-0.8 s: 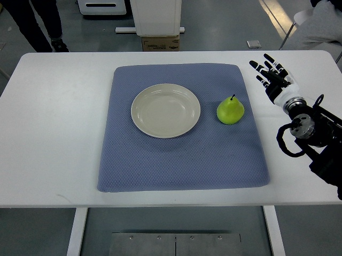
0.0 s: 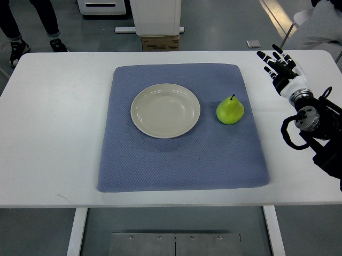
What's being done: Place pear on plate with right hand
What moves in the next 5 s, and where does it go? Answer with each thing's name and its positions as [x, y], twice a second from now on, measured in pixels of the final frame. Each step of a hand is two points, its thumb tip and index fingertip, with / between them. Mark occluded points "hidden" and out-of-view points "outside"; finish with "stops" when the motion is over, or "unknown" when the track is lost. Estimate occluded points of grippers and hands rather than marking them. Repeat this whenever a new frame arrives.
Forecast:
green pear: [230, 111] [230, 111] [230, 111] [230, 111] [230, 111] [230, 111] [230, 111] [227, 106] [229, 89] [219, 73] [172, 81]
black and white robot hand: [258, 53]/[273, 45] [260, 53]/[276, 42] [246, 73]/[255, 49] [237, 101]/[240, 68] [228, 116]/[229, 82] [219, 122]/[220, 89] [220, 125]/[219, 94] [217, 120]/[217, 91] [219, 103]/[219, 74] [209, 89]/[209, 58] [163, 98]/[159, 67]

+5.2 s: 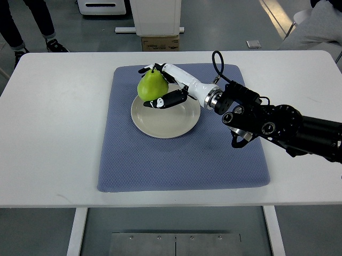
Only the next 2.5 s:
green pear: [153, 86] [168, 95] [177, 95] [182, 103] stops
black and white robot hand: [144, 104]/[139, 71] [160, 111]/[156, 81] [168, 110]/[167, 81] [170, 109]/[166, 74] [170, 81]/[173, 45] [189, 65]/[199, 29]

